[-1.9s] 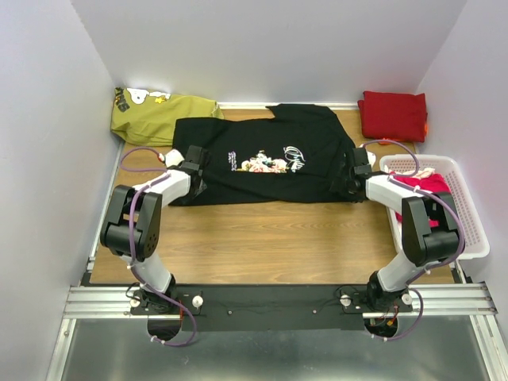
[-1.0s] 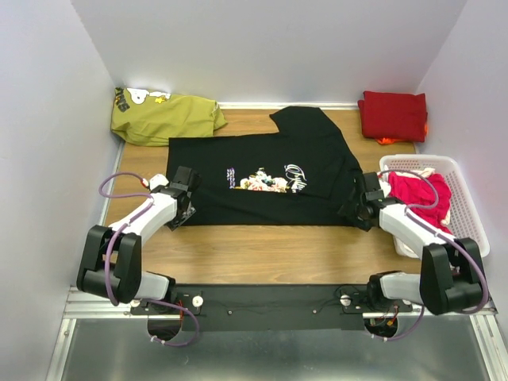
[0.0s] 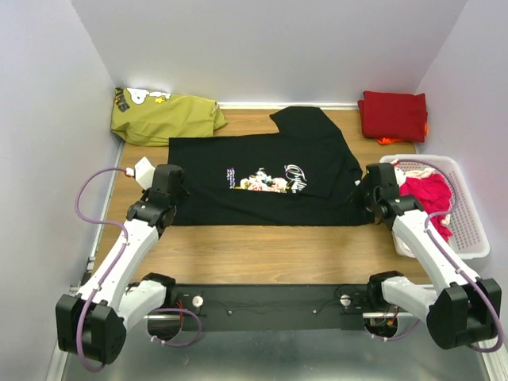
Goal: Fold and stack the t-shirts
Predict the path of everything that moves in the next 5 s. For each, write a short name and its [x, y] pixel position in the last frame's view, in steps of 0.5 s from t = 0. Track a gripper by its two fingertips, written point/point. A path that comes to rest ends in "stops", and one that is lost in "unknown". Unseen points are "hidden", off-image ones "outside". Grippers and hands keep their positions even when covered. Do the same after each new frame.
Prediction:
black t-shirt with floral print: [269, 175] [269, 175] [269, 175] [269, 177] [272, 183] stops
robot's left gripper: [174, 198]/[182, 191] [181, 203]/[190, 197] [183, 213]/[191, 207] [180, 217]/[187, 212] [184, 219]/[187, 216] [189, 220]/[194, 217] [189, 204]/[202, 196] [192, 201]/[205, 194] stops
robot's right gripper: [349, 199]/[359, 207] [344, 199]/[354, 206] [339, 207]/[349, 214] [340, 210]/[349, 216] [343, 224]/[352, 230] [343, 215]/[352, 222] [336, 213]/[340, 216] [328, 211]/[334, 215] [325, 207]/[332, 211] [327, 208]/[334, 211] [332, 208]/[332, 208]

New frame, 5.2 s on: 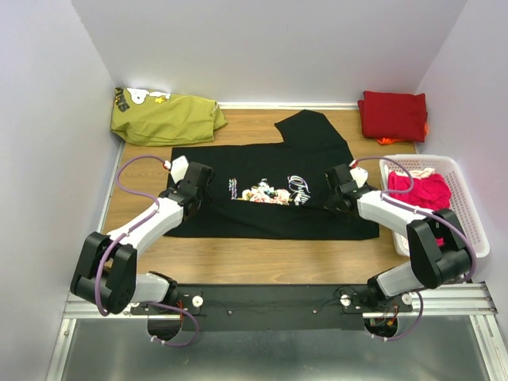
robot's left gripper: [194, 203]/[208, 196] [194, 203]/[208, 196] [194, 203]/[207, 196] [194, 204]/[207, 198] [196, 190]/[210, 183] [192, 163]/[205, 156] [174, 151]/[185, 144] [170, 150]/[180, 143] [172, 152]/[179, 148] [175, 151]/[175, 151] [175, 151]/[175, 151]
robot's right gripper: [332, 207]/[332, 207] [328, 186]/[328, 186] [314, 175]/[314, 175] [297, 177]/[297, 177] [294, 162]/[308, 165] [307, 173]/[321, 176] [303, 168]/[317, 170] [302, 165]/[316, 167] [302, 165]/[316, 167] [302, 157]/[316, 160] [317, 119]/[330, 123]

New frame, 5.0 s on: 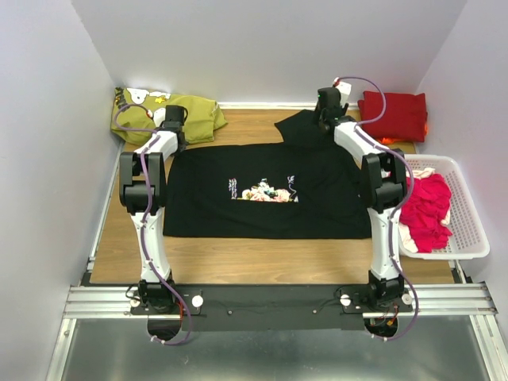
black t-shirt with floral print: [272, 186] [272, 186] [273, 187] [273, 188] [274, 188] [274, 188] [274, 188] [271, 187] [271, 185] [271, 188] [271, 196]
robot's left gripper: [175, 151]/[175, 151] [177, 155]/[177, 155] [178, 160]/[178, 160] [182, 169]/[182, 169] [183, 173]/[183, 173] [183, 173]/[183, 173] [183, 167]/[183, 167] [175, 145]/[175, 145] [172, 140]/[172, 140] [171, 152]/[171, 152] [167, 159]/[167, 159]
robot's right gripper: [317, 119]/[330, 123] [317, 125]/[330, 127] [325, 134]/[337, 136] [328, 142]/[341, 144] [333, 110]/[346, 113] [328, 125]/[339, 127] [328, 127]/[328, 127] [336, 117]/[336, 117] [343, 106]/[343, 106] [353, 121]/[353, 121] [365, 146]/[365, 146]

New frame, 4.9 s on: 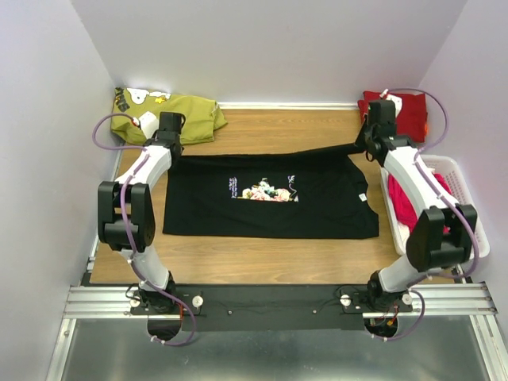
black t-shirt with floral print: [271, 194] [271, 202] [274, 204] [275, 205] [275, 205] [275, 205] [275, 205] [275, 205] [272, 201] [265, 194] [261, 189]
robot's left gripper: [167, 156]/[167, 156] [168, 170]/[168, 170] [175, 189]/[175, 189] [174, 201]/[178, 197] [169, 197]/[173, 194] [165, 213]/[168, 208] [162, 226]/[171, 214] [175, 199]/[186, 189] [181, 197]/[192, 188] [168, 195]/[177, 186] [166, 188]/[175, 179]
robot's right gripper: [363, 141]/[363, 141] [370, 162]/[370, 162] [371, 185]/[371, 185] [364, 202]/[370, 205] [361, 196]/[370, 201] [353, 189]/[362, 193] [349, 187]/[358, 191] [339, 181]/[348, 185] [324, 183]/[332, 186] [314, 170]/[322, 172] [311, 165]/[317, 167]

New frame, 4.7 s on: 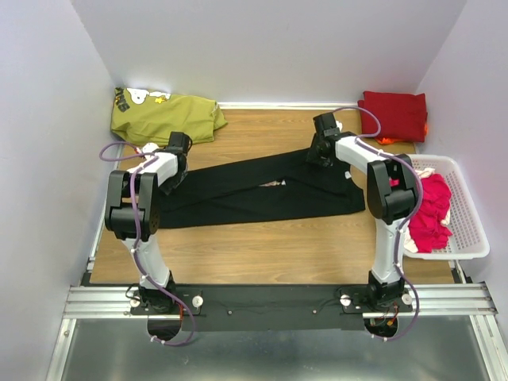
robot's right gripper: [311, 163]/[318, 165] [306, 169]/[313, 170] [308, 171]/[308, 171] [311, 178]/[311, 178] [303, 210]/[304, 211] [297, 214]/[305, 214] [301, 201]/[308, 202] [301, 205]/[307, 205] [300, 212]/[300, 212] [289, 214]/[289, 214] [288, 209]/[294, 209]

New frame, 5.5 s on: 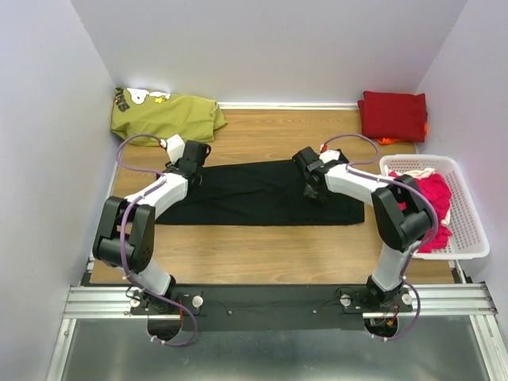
black t-shirt with floral print: [260, 193] [257, 184] [255, 174] [252, 165] [252, 165] [253, 169] [260, 185] [269, 200] stops
robot's left gripper: [186, 180]/[196, 173] [187, 182]/[198, 176] [188, 183]/[199, 177] [177, 183]/[187, 176] [163, 183]/[172, 175] [161, 181]/[170, 173] [164, 175]/[173, 167] [204, 165]/[214, 161] [262, 158]/[273, 159] [289, 145]/[302, 148] [276, 142]/[291, 144]
robot's right gripper: [315, 194]/[325, 197] [305, 154]/[314, 156] [300, 143]/[309, 144] [216, 198]/[225, 193] [207, 211]/[215, 207] [203, 219]/[210, 215] [235, 244]/[241, 240] [286, 268]/[291, 266] [297, 244]/[303, 244] [299, 230]/[306, 231] [303, 228]/[309, 229]

